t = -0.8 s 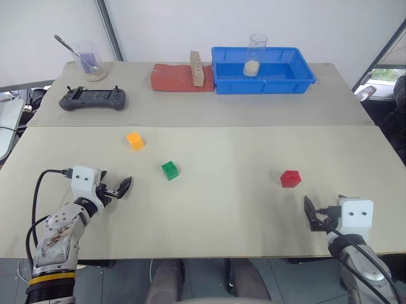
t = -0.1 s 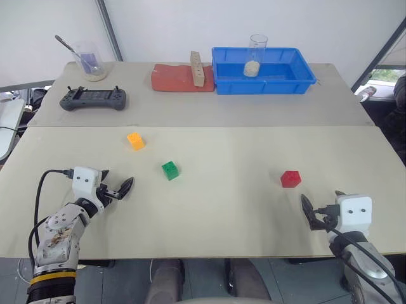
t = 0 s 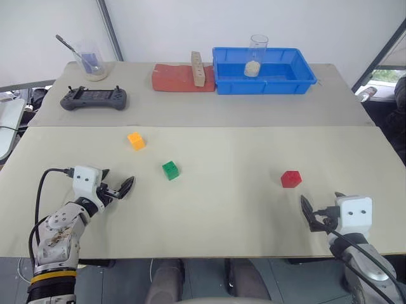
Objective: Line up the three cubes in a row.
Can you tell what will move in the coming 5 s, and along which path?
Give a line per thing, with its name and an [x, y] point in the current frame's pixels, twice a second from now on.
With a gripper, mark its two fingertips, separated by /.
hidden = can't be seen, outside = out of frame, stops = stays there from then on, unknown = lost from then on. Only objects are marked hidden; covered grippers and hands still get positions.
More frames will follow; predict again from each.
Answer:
red cube: [291, 179] [291, 179] [291, 179] [287, 174] [253, 175] [234, 180] [239, 183] stops
green cube: [169, 170] [169, 170] [169, 170] [169, 170] [169, 170] [169, 170] [169, 170] [169, 170] [168, 169] [177, 175] [197, 182]
left gripper: [110, 169]/[134, 176] [167, 133]/[181, 160] [197, 152]/[199, 186] [207, 159]/[206, 194] [189, 164]/[193, 197] [176, 175]/[185, 206] [171, 177]/[183, 207] [162, 164]/[178, 185] [162, 160]/[175, 173] [178, 168]/[185, 180] [199, 175]/[203, 189]
right gripper: [301, 195]/[335, 192] [286, 187]/[317, 181] [277, 182]/[305, 179] [274, 175]/[296, 173] [246, 179]/[257, 169] [231, 187]/[234, 171] [240, 191]/[239, 170] [234, 195]/[236, 164] [233, 198]/[239, 166] [239, 197]/[245, 165] [245, 197]/[252, 165]

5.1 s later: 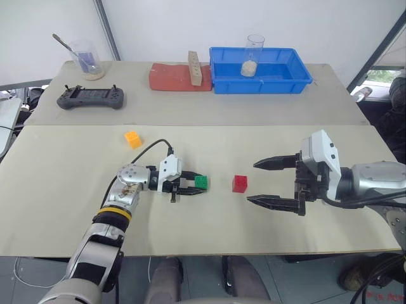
yellow-orange cube: [134, 141] [134, 141] [134, 141] [134, 141] [139, 138] [139, 133] [147, 130] [174, 154] [182, 174] [171, 178] [165, 179]
left gripper: [204, 176]/[207, 190] [206, 171]/[207, 195] [180, 157]/[190, 181] [138, 155]/[161, 162] [127, 140]/[153, 141] [130, 133]/[146, 134] [140, 131]/[153, 133] [168, 152]/[175, 160] [178, 169]/[180, 181] [167, 173]/[169, 185] [163, 171]/[165, 192]
right gripper: [246, 198]/[253, 166] [248, 195]/[256, 163] [242, 192]/[249, 161] [226, 177]/[236, 146] [224, 173]/[234, 142] [226, 172]/[238, 141] [231, 177]/[242, 147] [238, 180]/[249, 151] [246, 185]/[256, 156] stops

